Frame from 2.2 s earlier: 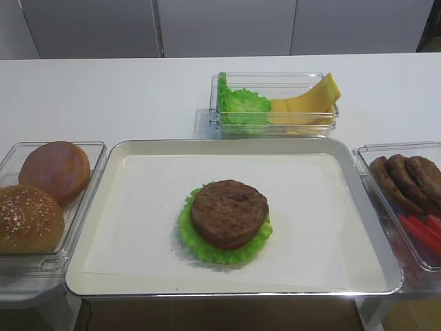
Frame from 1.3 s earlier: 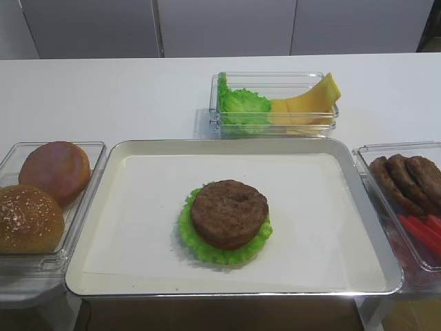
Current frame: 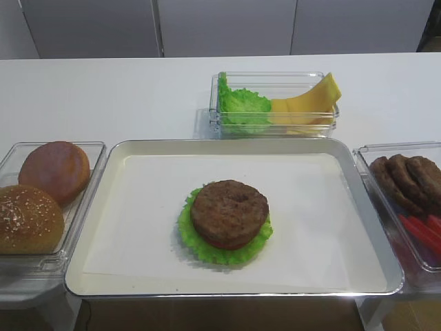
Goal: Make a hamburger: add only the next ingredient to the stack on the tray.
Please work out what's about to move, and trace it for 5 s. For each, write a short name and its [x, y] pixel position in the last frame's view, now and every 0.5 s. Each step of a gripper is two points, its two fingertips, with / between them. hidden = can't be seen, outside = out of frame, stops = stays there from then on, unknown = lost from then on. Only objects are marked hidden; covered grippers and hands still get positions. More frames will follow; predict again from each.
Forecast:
yellow cheese slice: [314, 103] [314, 103] [314, 103] [314, 103] [313, 102] [316, 100] [326, 85] [337, 74] [340, 67] [312, 74] [272, 109]
robot's right gripper: outside [395, 78]/[429, 84] [331, 71]/[356, 77] [325, 94]/[342, 98] [328, 95]/[331, 95] [327, 90]/[329, 90] [332, 65]/[334, 66] [340, 35]/[342, 36] [347, 16]/[349, 17] [308, 24]/[311, 25] [260, 52]/[263, 52]

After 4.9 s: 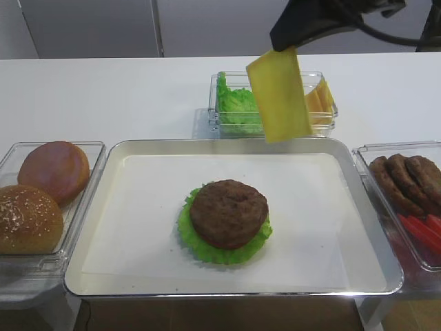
yellow cheese slice: [279, 95] [249, 151] [227, 184] [215, 183] [203, 181] [213, 191] [222, 201] [229, 209] [226, 217] [238, 206] [239, 206]
robot's right gripper: [270, 44]/[273, 45] [235, 76]/[238, 76] [202, 146]/[206, 146] [186, 130]/[189, 130] [187, 132]/[190, 133] [189, 148]/[193, 148] [210, 156]/[213, 155] [228, 175]/[231, 174] [247, 190]/[250, 189] [260, 183]/[263, 182] [255, 189]/[273, 180]

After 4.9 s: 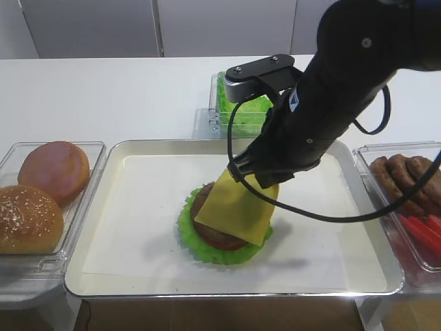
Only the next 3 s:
robot's right gripper: [259, 185]/[267, 181] [262, 181]/[307, 157] [374, 126]/[411, 113] outside outside outside outside

